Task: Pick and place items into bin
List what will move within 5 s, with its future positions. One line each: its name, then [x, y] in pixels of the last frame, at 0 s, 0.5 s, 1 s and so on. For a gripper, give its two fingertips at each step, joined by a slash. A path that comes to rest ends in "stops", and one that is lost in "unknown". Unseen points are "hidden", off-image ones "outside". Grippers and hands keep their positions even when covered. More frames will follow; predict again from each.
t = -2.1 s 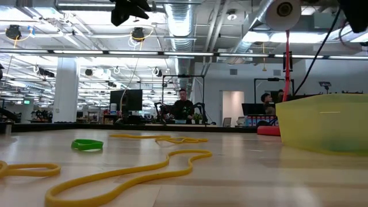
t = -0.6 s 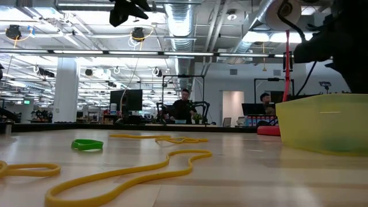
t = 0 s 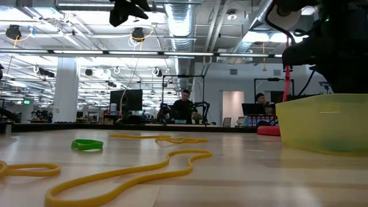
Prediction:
red rubber band: hidden hidden hidden hidden hidden hidden hidden hidden hidden [90, 70] [142, 19]
robot's left gripper: [147, 18]/[149, 12] [114, 25]/[115, 18] [41, 38]/[36, 29] outside outside outside outside outside outside [106, 21]/[106, 21] outside
robot's right gripper: [347, 107]/[356, 106] [307, 71]/[315, 73] [225, 41]/[230, 45] [216, 40]/[220, 44] [215, 39]/[219, 43] [215, 41]/[219, 44] [215, 43]/[219, 46] [214, 42]/[218, 45] [211, 40]/[215, 43] outside outside

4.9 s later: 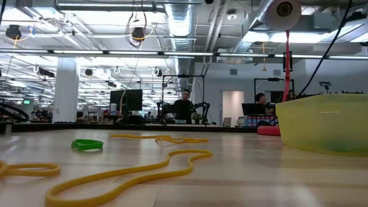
red rubber band: [137, 21] [165, 12] [150, 15] [154, 12] [152, 16] [157, 24] [155, 21] [156, 23] [154, 29] [169, 42] [235, 78]
robot's left gripper: outside outside outside outside outside outside outside outside outside outside [151, 1]/outside
robot's right gripper: outside outside outside outside outside [164, 3]/[165, 10] [164, 1]/[166, 9] outside/[163, 2] outside [167, 9]/[167, 9] [233, 41]/[233, 41]

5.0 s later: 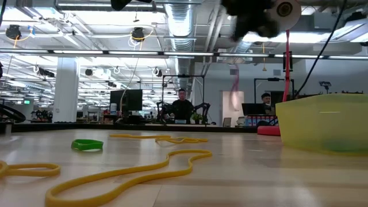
red rubber band: [235, 78] [347, 53] [360, 72] hidden hidden hidden hidden hidden hidden hidden hidden
robot's right gripper: [233, 41]/[233, 41] [342, 20]/[342, 20] outside [362, 102]/[364, 102] [356, 102]/outside outside [362, 74]/outside [311, 79]/[320, 80] [301, 121]/[309, 121] [305, 137]/[314, 137] [308, 144]/[312, 144]

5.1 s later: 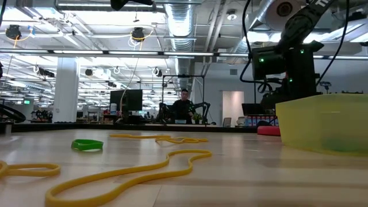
green rubber band: hidden [305, 94] [361, 72] hidden hidden hidden hidden hidden hidden hidden hidden
robot's left gripper: [152, 4]/outside [152, 4]/outside [152, 4]/outside [152, 4]/outside [152, 4]/outside [152, 4]/outside [124, 18]/[123, 10] [111, 77]/[107, 72] [102, 126]/[95, 123] [95, 144]/[87, 144] [91, 148]/[90, 148]
robot's right gripper: [308, 142]/[309, 142] [311, 91]/[311, 91] outside outside outside outside [292, 58]/[298, 61] [225, 44]/[229, 48] [217, 38]/[221, 43] [207, 30]/[211, 35] [192, 10]/[195, 17]

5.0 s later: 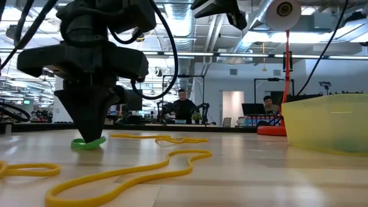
green rubber band: [88, 144] [98, 145] [98, 145] [98, 145] [98, 145] [78, 139] [101, 115] [152, 59] [167, 43] [172, 38] [184, 44]
robot's left gripper: [91, 148]/[90, 148] [127, 92]/[127, 92] [114, 93]/[111, 91] [102, 131]/[91, 129] [104, 135]/[92, 135] [92, 145]/[87, 146] [102, 118]/[102, 118] [155, 49]/[155, 49] [174, 25]/[174, 25] [174, 26]/[174, 26] [171, 32]/[172, 30]
robot's right gripper: [192, 10]/[195, 17] [192, 12]/[195, 19] [192, 16]/[195, 22] [192, 17]/[195, 23] [192, 17]/[195, 23] [192, 17]/[195, 23] [192, 17]/[195, 23] [189, 9]/[192, 16] [170, 17]/[173, 23] [167, 28]/[168, 30] [171, 37]/[171, 37]

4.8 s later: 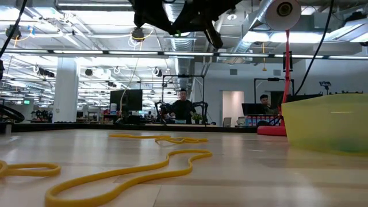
green rubber band: [175, 36] [197, 58] [279, 54] hidden hidden hidden hidden hidden hidden hidden hidden
yellow rubber band: [140, 136] [140, 136] [140, 136] [140, 136] [140, 136] [140, 136] [140, 136] [140, 136] [140, 136] [141, 136] [162, 106]
robot's left gripper: [171, 31]/[171, 31] [170, 32]/[172, 28] [157, 44]/[159, 41] [159, 42]/[162, 39] [161, 40]/[164, 37] [161, 41]/[164, 37] [152, 45]/[152, 40] [138, 96]/[138, 92] [141, 136]/[143, 136] [140, 146]/[141, 146] [172, 64]/[172, 64]
robot's right gripper: [169, 33]/[169, 33] [181, 50]/[181, 50] [268, 73]/[268, 73] outside outside outside outside [285, 62]/[295, 65] [257, 57]/[266, 62] [256, 57]/[265, 62] [222, 40]/[229, 47]

